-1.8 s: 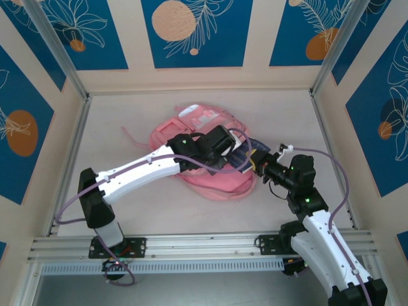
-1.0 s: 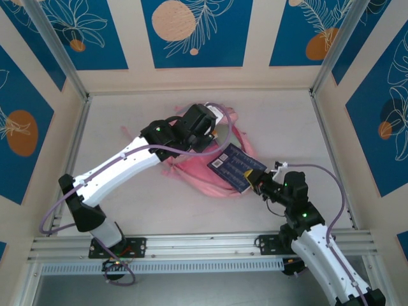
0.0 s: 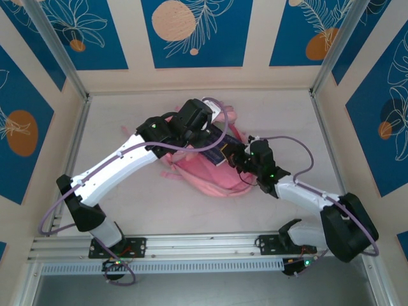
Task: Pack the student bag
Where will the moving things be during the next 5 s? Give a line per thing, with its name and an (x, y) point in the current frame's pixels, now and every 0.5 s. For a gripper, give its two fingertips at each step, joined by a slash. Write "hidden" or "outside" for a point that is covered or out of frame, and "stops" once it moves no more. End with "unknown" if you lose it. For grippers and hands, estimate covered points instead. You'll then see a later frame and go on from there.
dark blue book: (215, 142) (199, 133) (194, 132) hidden hidden hidden hidden hidden hidden hidden hidden
robot's left gripper: (200, 125)/(200, 125) (201, 124)/(201, 124) (200, 122)/(200, 122) (217, 153)/(217, 153) (237, 174)/(239, 176) (210, 154)/(222, 157) (161, 160)/(169, 154) (168, 153)/(172, 149) (167, 151)/(167, 151) (162, 159)/(162, 159) (170, 162)/(170, 162)
robot's right gripper: (222, 149)/(222, 150) (202, 126)/(208, 137) (209, 131)/(217, 140) (257, 157)/(263, 161) (275, 165)/(280, 169) (274, 168)/(280, 173) (268, 169)/(274, 175) (265, 172)/(271, 178) (251, 173)/(258, 179) (245, 153)/(255, 157) (207, 195)/(212, 193)

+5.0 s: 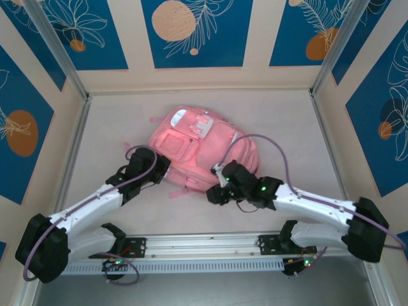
pink backpack: (203, 150) (208, 149) (211, 149) (212, 149) (213, 148) (212, 148) (210, 148) (206, 147) (204, 148) (199, 147) (195, 145)
robot's left gripper: (170, 161)/(170, 161) (180, 164)/(180, 164) (186, 160)/(186, 160) (186, 160)/(186, 160) (186, 160)/(186, 160) (185, 159)/(185, 159) (177, 159)/(177, 159) (166, 159)/(166, 159) (152, 151)/(152, 151) (147, 161)/(155, 149) (164, 166)/(169, 158)
robot's right gripper: (208, 193)/(213, 191) (226, 177)/(228, 177) (210, 193)/(215, 190) (201, 197)/(210, 194) (203, 190)/(208, 189) (209, 188)/(209, 188) (220, 188)/(220, 188) (232, 184)/(232, 184) (231, 191)/(231, 191) (210, 199)/(211, 199) (202, 195)/(202, 195)

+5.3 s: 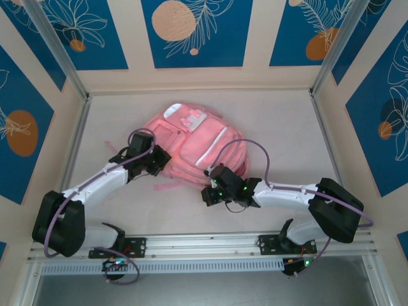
pink backpack: (195, 145) (190, 145) (185, 145) (182, 143) (179, 141) (177, 140) (176, 140) (174, 141) (170, 140) (166, 139) (166, 139)
robot's left gripper: (169, 160)/(170, 159) (163, 157)/(163, 157) (155, 153)/(155, 153) (146, 155)/(158, 143) (152, 180)/(161, 169) (165, 171)/(166, 170) (161, 169)/(161, 169) (155, 168)/(155, 168) (133, 168)/(135, 165) (134, 184)/(143, 172) (143, 179)/(146, 175)
robot's right gripper: (203, 194)/(203, 194) (216, 192)/(216, 192) (217, 194)/(217, 194) (184, 195)/(184, 195) (171, 191)/(171, 191) (174, 191)/(174, 191) (184, 192)/(184, 192) (208, 187)/(208, 187) (190, 188)/(190, 188) (167, 192)/(167, 192) (167, 192)/(167, 192)

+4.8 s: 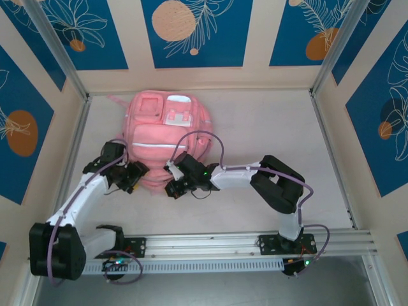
pink backpack: (166, 139) (166, 139) (166, 139) (166, 138) (166, 138) (169, 139) (178, 141) (190, 150) (194, 156) stops
robot's left gripper: (139, 184)/(147, 173) (144, 175)/(144, 175) (142, 174)/(142, 174) (140, 173)/(140, 173) (137, 172)/(137, 172) (137, 172)/(137, 172) (149, 173)/(149, 173) (170, 187)/(170, 187) (172, 196)/(176, 196) (166, 190)/(186, 193) (148, 140)/(172, 149)
robot's right gripper: (166, 192)/(167, 192) (171, 192)/(171, 192) (188, 184)/(188, 184) (204, 168)/(204, 168) (206, 166)/(206, 166) (208, 157)/(208, 157) (220, 156)/(220, 156) (238, 167)/(241, 168) (247, 155)/(258, 157) (234, 151)/(255, 148) (239, 138)/(262, 135)

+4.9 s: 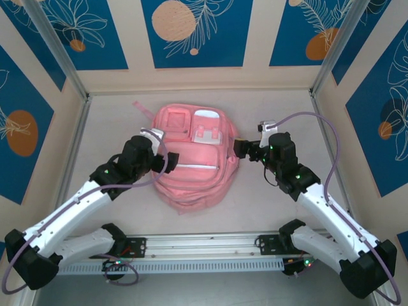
robot's left gripper: (150, 145)/(173, 153) (112, 134)/(137, 133) (117, 149)/(138, 149) (123, 148)/(145, 149) stops
robot's right gripper: (238, 140)/(261, 137) (244, 127)/(268, 120) (261, 147)/(282, 147) (259, 147)/(278, 147) (255, 140)/(276, 139) (255, 142)/(274, 140) (254, 142)/(274, 140) (252, 145)/(271, 141) stops

